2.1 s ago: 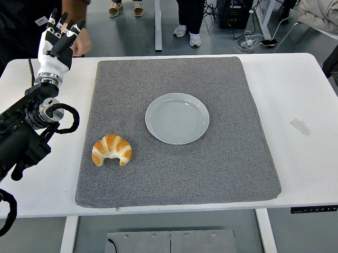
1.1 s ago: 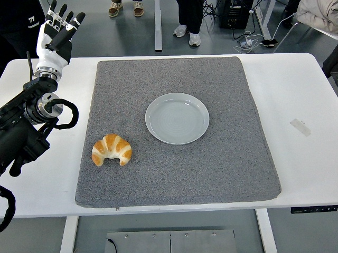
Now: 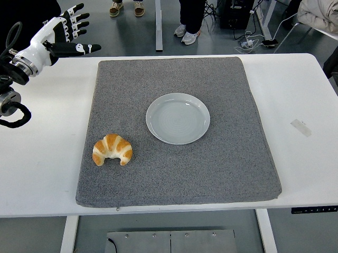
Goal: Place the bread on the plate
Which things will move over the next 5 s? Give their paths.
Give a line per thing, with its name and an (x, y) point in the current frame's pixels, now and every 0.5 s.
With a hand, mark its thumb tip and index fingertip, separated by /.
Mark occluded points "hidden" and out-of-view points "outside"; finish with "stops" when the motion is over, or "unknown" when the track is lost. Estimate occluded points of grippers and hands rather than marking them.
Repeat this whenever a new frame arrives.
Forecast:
croissant bread: (112, 149) (112, 149) (112, 149) (112, 149) (112, 149) (112, 149) (112, 149) (112, 149) (112, 150) (112, 148) (110, 122)
white and black robot hand: (100, 47)/(83, 5) (108, 79)/(101, 30) (116, 122)/(124, 74) (112, 132)/(125, 85) (108, 152)/(128, 106) (107, 158)/(129, 113) (110, 160)/(130, 116) (113, 165)/(133, 124) (118, 162)/(134, 135) (117, 158)/(131, 141) (115, 132)/(128, 116)

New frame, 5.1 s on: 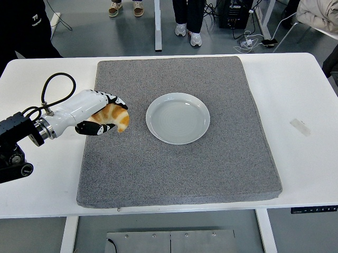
croissant bread: (109, 115) (129, 93) (152, 98) (164, 107) (169, 114) (167, 117) (166, 116) stops
white and black robot hand: (115, 125)/(127, 109) (135, 102)/(146, 85) (156, 107)/(168, 91) (169, 116)/(181, 101) (173, 123)/(186, 109) (172, 126)/(183, 112) (171, 126)/(183, 105) (171, 129)/(187, 91) (176, 125)/(191, 78) (159, 72)/(144, 20) (119, 40)/(86, 9)

